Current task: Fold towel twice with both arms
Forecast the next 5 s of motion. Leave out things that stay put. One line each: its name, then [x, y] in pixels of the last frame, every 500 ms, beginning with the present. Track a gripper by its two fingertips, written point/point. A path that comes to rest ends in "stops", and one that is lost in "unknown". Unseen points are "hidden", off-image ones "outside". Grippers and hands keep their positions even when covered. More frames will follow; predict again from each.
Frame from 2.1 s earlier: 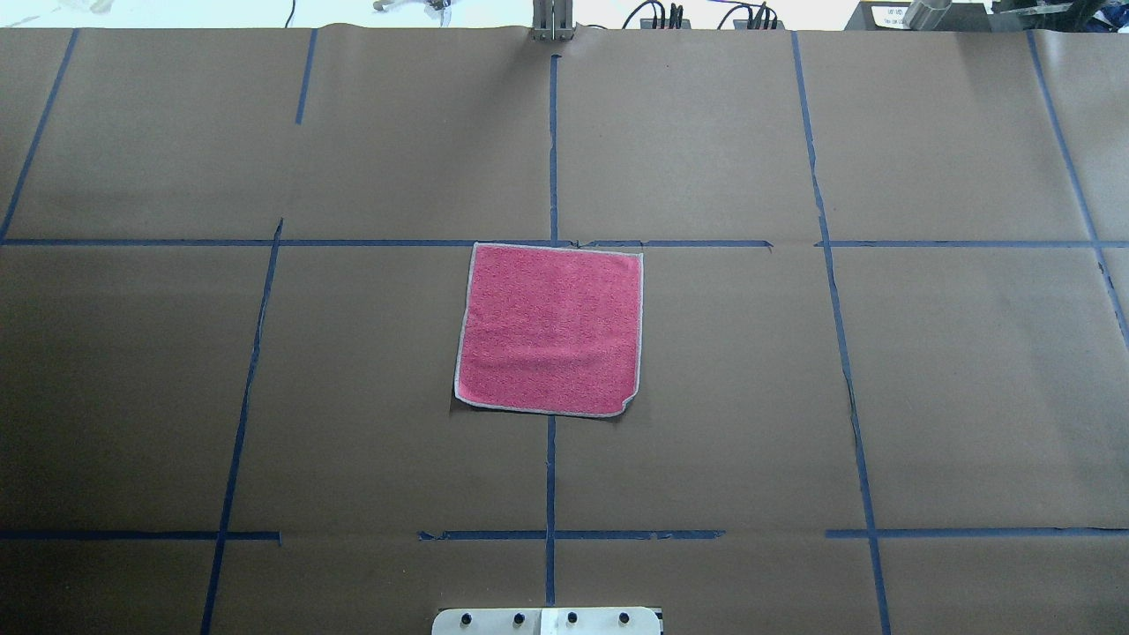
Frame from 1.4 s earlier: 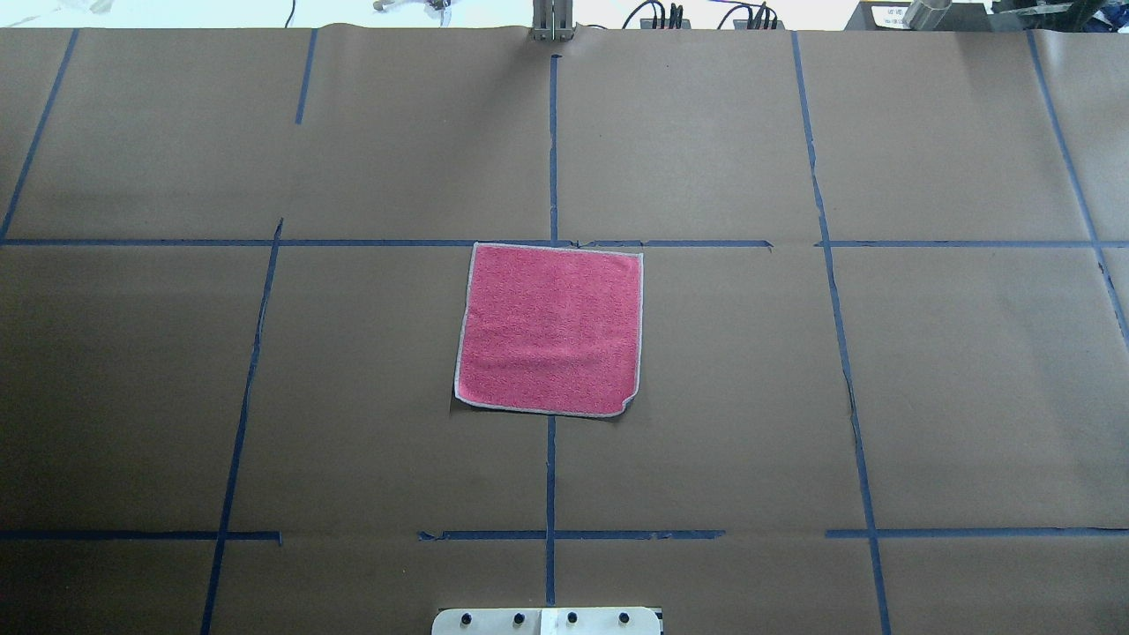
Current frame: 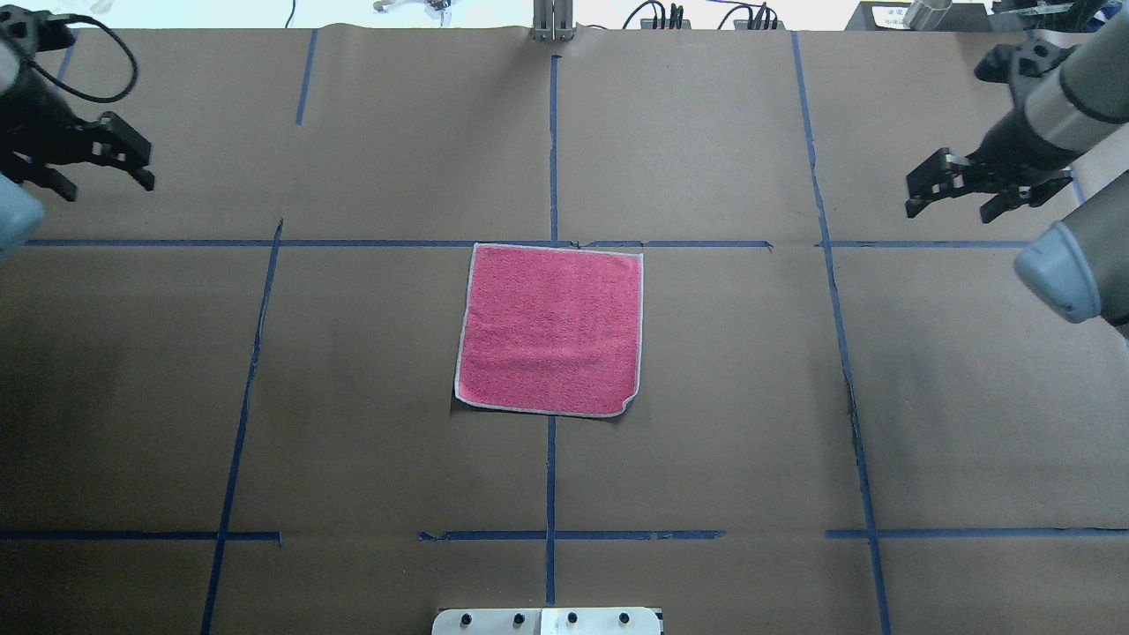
robot's left gripper: [73, 196]/[146, 187] [250, 251]/[320, 233] [351, 331]/[417, 304] [402, 389]/[465, 357] [418, 404]/[480, 370] [417, 405]/[478, 372] [418, 405]/[479, 372] [417, 408]/[478, 375] [419, 406]/[477, 375] [431, 407]/[478, 382] [442, 411]/[478, 393]
robot's right gripper: [907, 215]/[977, 219] [762, 278]/[833, 294] [653, 356]/[722, 380] [618, 386]/[685, 408] [614, 382]/[677, 406] [607, 367]/[668, 391] [603, 368]/[663, 398] [602, 379]/[662, 409] stops

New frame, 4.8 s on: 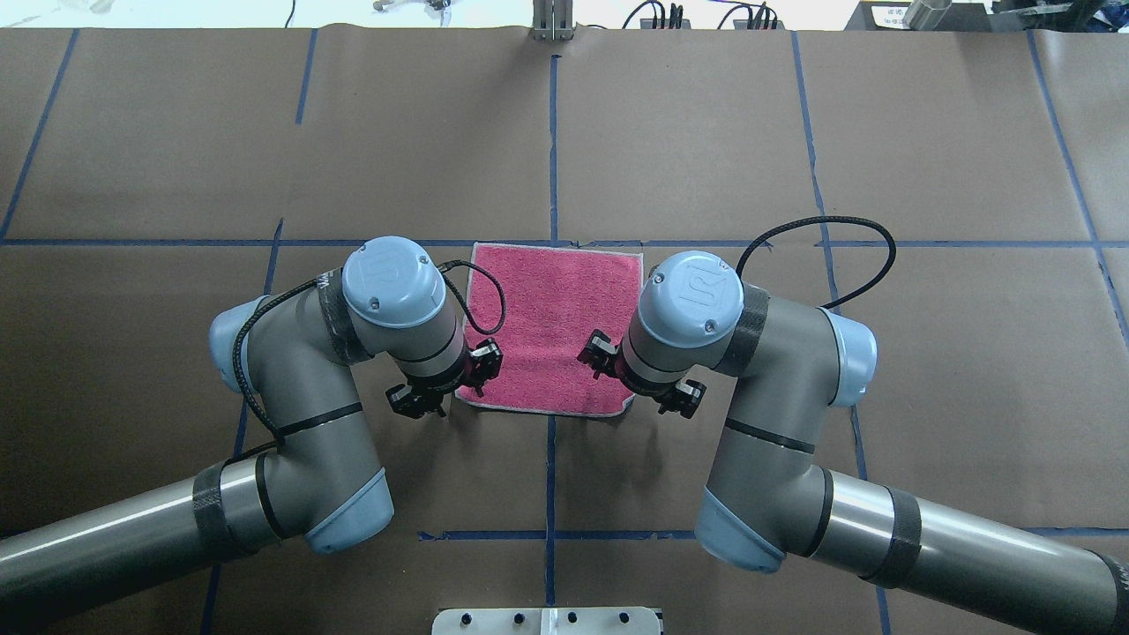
robot's left gripper: [438, 411]/[479, 390] [453, 407]/[469, 399] [459, 404]/[466, 401] [464, 402]/[464, 402] [464, 401]/[464, 401] [463, 401]/[464, 400] [464, 400]/[465, 400] [464, 400]/[464, 399] [464, 398]/[464, 398] [466, 390]/[466, 390] [470, 367]/[471, 366]
robot's right gripper: [600, 376]/[660, 407] [599, 376]/[659, 407] [599, 376]/[658, 407] [599, 377]/[658, 408] [610, 392]/[669, 423] [607, 397]/[662, 426] [613, 404]/[651, 424] [625, 412]/[635, 417] [629, 414]/[630, 415] [631, 405]/[631, 405] [630, 382]/[631, 382]

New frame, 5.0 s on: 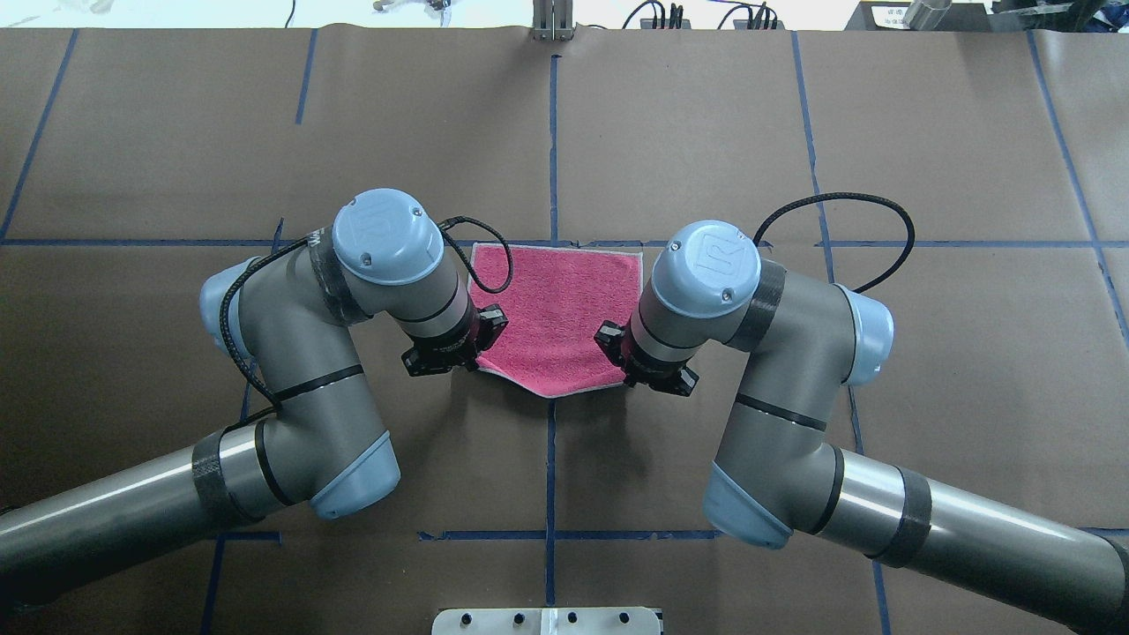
pink and grey towel: [554, 317] [554, 310] [554, 311] [554, 315] [554, 320] [554, 322] [554, 312] [554, 301] stops
robot's left gripper: [470, 366]/[471, 365] [471, 348]/[472, 347] [473, 347]/[474, 347] [466, 353]/[467, 353] [467, 357]/[468, 357] [468, 362]/[469, 362] [468, 349]/[469, 349] [470, 321]/[471, 321] [474, 299]/[474, 298] [474, 281]/[475, 281] [480, 262]/[480, 261]
robot's right gripper: [631, 381]/[631, 381] [631, 357]/[631, 357] [623, 366]/[623, 366] [625, 382]/[625, 382] [625, 390]/[625, 390] [624, 394]/[625, 394] [636, 358]/[636, 359] [641, 333]/[641, 333] [635, 320]/[636, 320] [638, 307]/[639, 308] [640, 296]/[640, 297]

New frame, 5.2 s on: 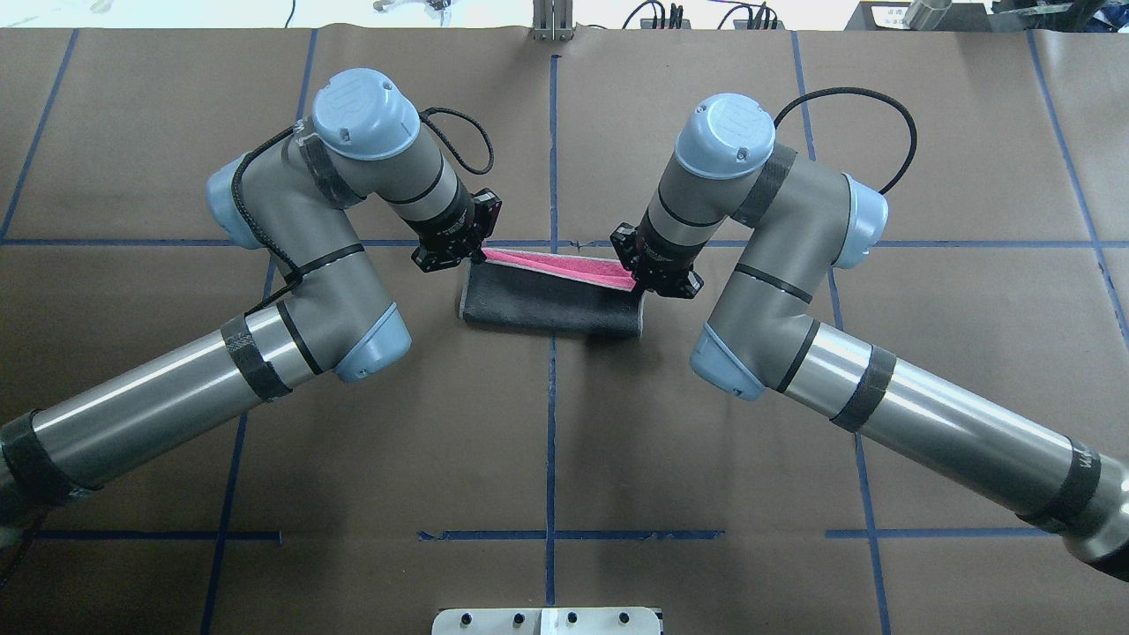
robot's left gripper: [478, 259]/[479, 258] [478, 251]/[478, 250] [480, 246]/[480, 246] [468, 252]/[492, 231] [434, 253]/[484, 212] [413, 278]/[467, 242] [439, 315]/[493, 284] [450, 314]/[499, 286] [452, 312]/[495, 287] [457, 310]/[490, 291] [464, 308]/[486, 295]
robot's right gripper: [638, 292]/[639, 292] [640, 280]/[640, 280] [643, 275]/[645, 276] [634, 260]/[664, 281] [638, 228]/[691, 264] [669, 222]/[725, 256] [682, 224]/[739, 256] [707, 226]/[764, 256] [785, 226]/[845, 250] [814, 228]/[875, 250] [816, 225]/[877, 247]

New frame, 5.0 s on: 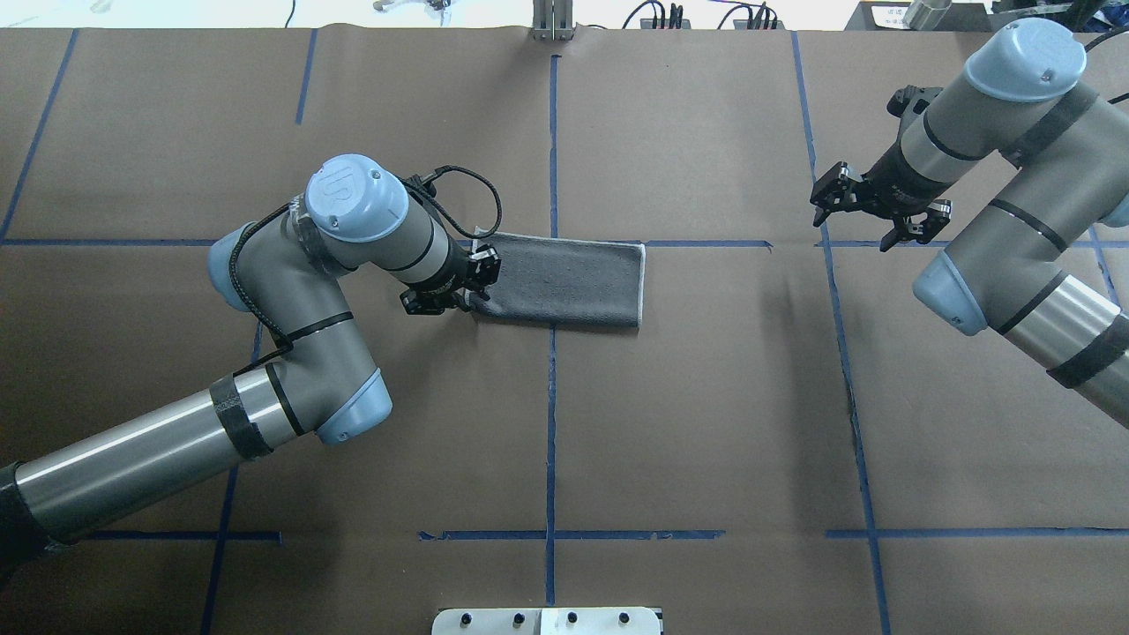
pink and grey towel: [556, 280] [557, 280] [571, 282] [585, 283] [598, 283] stops
robot's left gripper: [464, 307]/[486, 295] [474, 303]/[481, 299] [503, 288]/[504, 287] [529, 268]/[531, 268] [564, 278]/[565, 278] [605, 281]/[606, 282] [627, 275]/[628, 276] [640, 284]/[642, 284] [630, 273]/[680, 285] [557, 245]/[627, 257] [394, 210]/[470, 218]
robot's right gripper: [816, 225]/[877, 247] [817, 224]/[878, 246] [820, 223]/[881, 246] [823, 223]/[884, 246] [834, 222]/[895, 245] [843, 222]/[904, 246] [849, 222]/[910, 246] [851, 222]/[913, 245] [852, 218]/[914, 241] [850, 201]/[911, 224] [883, 176]/[947, 194]

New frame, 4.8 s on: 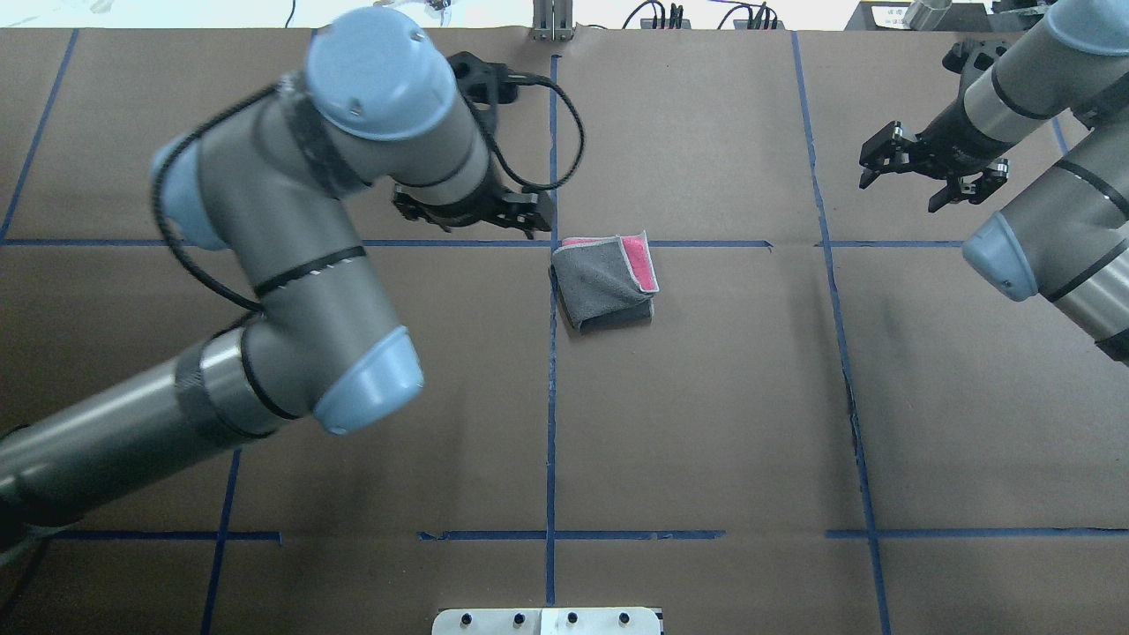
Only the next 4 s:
robot's left gripper: [454, 223]/[529, 231] [240, 172]/[315, 184] [14, 151]/[89, 168] outside outside outside outside stops
robot's right gripper: [864, 185]/[927, 206] [950, 156]/[1020, 166] [1081, 161]/outside outside outside outside outside outside outside

